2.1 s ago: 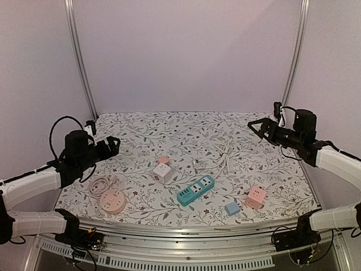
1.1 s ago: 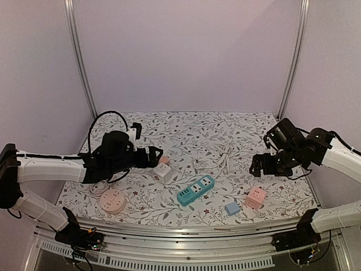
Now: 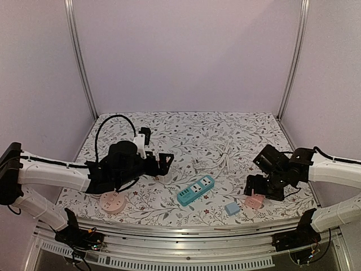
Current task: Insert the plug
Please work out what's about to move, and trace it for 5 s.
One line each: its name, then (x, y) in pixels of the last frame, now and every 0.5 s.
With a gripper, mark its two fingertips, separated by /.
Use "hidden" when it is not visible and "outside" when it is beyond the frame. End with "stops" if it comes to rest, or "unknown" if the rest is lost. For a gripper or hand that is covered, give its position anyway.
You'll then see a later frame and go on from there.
pink cube socket adapter: (256, 198) (257, 197) (258, 196) (257, 195) (253, 189) (241, 178) (224, 171) (209, 172) (204, 171) (205, 175) (207, 178)
robot's left gripper: (153, 154)/(173, 157) (150, 155)/(171, 158) (148, 154)/(169, 157) (145, 153)/(166, 155) (138, 151)/(160, 153) (135, 149)/(154, 150) (144, 152)/(159, 154) (163, 158)/(172, 161) (164, 161)/(174, 162) (160, 158)/(172, 160) (159, 157)/(171, 159)
robot's right gripper: (245, 192)/(267, 196) (247, 195)/(264, 197) (251, 194)/(270, 194) (252, 195)/(266, 195) (251, 193)/(265, 191) (242, 179)/(255, 177) (223, 168)/(237, 163) (204, 171)/(217, 161) (192, 176)/(204, 167) (195, 178)/(207, 170) (204, 183)/(216, 175)

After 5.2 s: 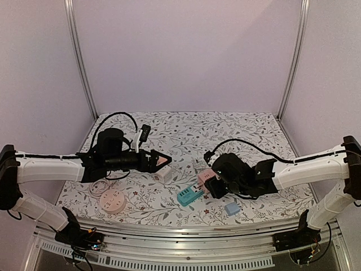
pink cube socket adapter: (208, 180) (206, 179) (205, 178) (203, 177) (200, 167) (194, 166) (191, 167) (190, 167) (190, 167) (187, 165) (185, 166)
robot's left gripper: (159, 158)/(171, 159) (159, 158)/(171, 160) (159, 158)/(171, 160) (161, 159)/(174, 161) (167, 164)/(177, 166) (178, 166)/(182, 165) (182, 169)/(184, 167) (183, 170)/(185, 168) (183, 170)/(185, 168) (179, 166)/(180, 164) (168, 156)/(172, 160)
robot's right gripper: (206, 184)/(218, 177) (202, 186)/(218, 177) (202, 187)/(217, 177) (201, 185)/(213, 177) (201, 174)/(213, 165) (194, 176)/(205, 163) (191, 177)/(201, 163) (189, 175)/(199, 161) (188, 175)/(199, 161) (189, 178)/(208, 157) (211, 147)/(231, 145)

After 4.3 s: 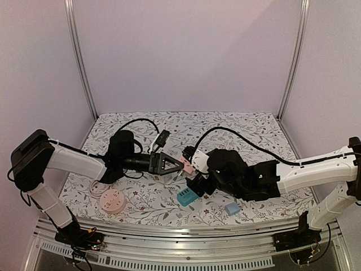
pink cube socket adapter: (188, 165) (185, 165) (183, 166) (186, 176) (189, 183) (189, 182) (194, 179) (206, 174) (210, 174) (209, 176) (209, 177)
robot's left gripper: (182, 167)/(183, 166) (172, 159)/(175, 160) (174, 165)/(180, 177) (178, 175)/(184, 190) (180, 178)/(186, 194) (179, 177)/(186, 193) (175, 169)/(186, 192) (151, 150)/(168, 167) (135, 144)/(152, 151) (131, 143)/(148, 148) (131, 145)/(147, 149)
robot's right gripper: (186, 179)/(205, 156) (207, 155)/(228, 145) (197, 153)/(214, 158) (190, 164)/(205, 172) (182, 177)/(199, 183) (184, 182)/(194, 186) (190, 185)/(201, 185) (203, 175)/(216, 169) (207, 176)/(219, 167) (207, 178)/(217, 168) (205, 182)/(216, 172)

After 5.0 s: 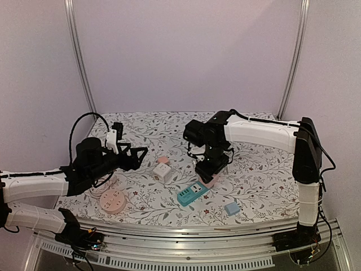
pink cube socket adapter: (209, 177) (208, 178) (208, 178) (208, 178) (208, 178) (208, 178) (211, 178) (214, 177) stops
teal power strip: (196, 190) (196, 190) (196, 190) (196, 190) (196, 190) (196, 190) (199, 189) (202, 188) stops
robot's right gripper: (205, 182)/(216, 172) (204, 182)/(215, 173) (203, 182)/(214, 173) (204, 182)/(215, 173) (204, 182)/(214, 173) (203, 183)/(214, 174) (204, 183)/(215, 175) (208, 183)/(219, 174) (213, 180)/(225, 173) (216, 182)/(235, 169) (228, 194)/(248, 181)

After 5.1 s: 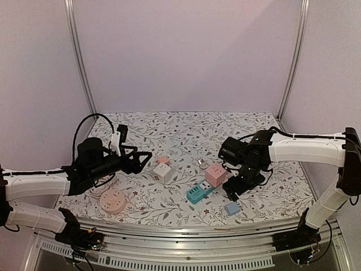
small blue plug adapter: (232, 209) (232, 209) (232, 209) (232, 209) (232, 207) (227, 198) (214, 189) (201, 184) (187, 179) (177, 166) (177, 148)
robot's left gripper: (137, 149)/(151, 154) (139, 149)/(153, 155) (139, 149)/(153, 155) (140, 149)/(153, 155) (141, 149)/(154, 156) (153, 157)/(165, 170) (158, 153)/(170, 161) (151, 150)/(164, 155) (149, 150)/(162, 154) (149, 150)/(161, 153) (154, 151)/(166, 160)
robot's right gripper: (230, 199)/(249, 186) (229, 212)/(245, 203) (226, 211)/(238, 204) (228, 211)/(237, 207) (229, 210)/(238, 206) (227, 199)/(235, 195) (211, 184)/(219, 182) (187, 180)/(196, 178) (179, 175)/(188, 173) (174, 167)/(182, 166) (177, 148)/(186, 148)

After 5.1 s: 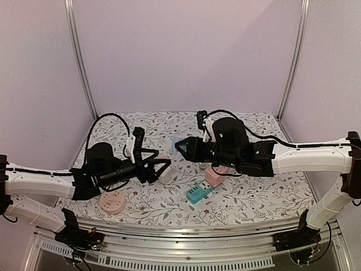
small blue plug adapter: (178, 145) (175, 141) (173, 140) (172, 138) (168, 144) (173, 161) (188, 175) (203, 182) (208, 180) stops
robot's left gripper: (159, 153)/(170, 162) (166, 142)/(179, 149) (174, 141)/(184, 147) (174, 139)/(180, 143) (171, 144)/(176, 149) (172, 160)/(176, 165) (191, 178)/(196, 183) (205, 183)/(209, 187) (208, 181)/(213, 185) stops
robot's right gripper: (176, 145)/(185, 146) (175, 142)/(181, 145) (174, 140)/(179, 144) (173, 141)/(178, 146) (174, 146)/(187, 155) (203, 149)/(225, 148) (220, 154)/(243, 152) (227, 156)/(249, 154) (232, 157)/(254, 156) stops

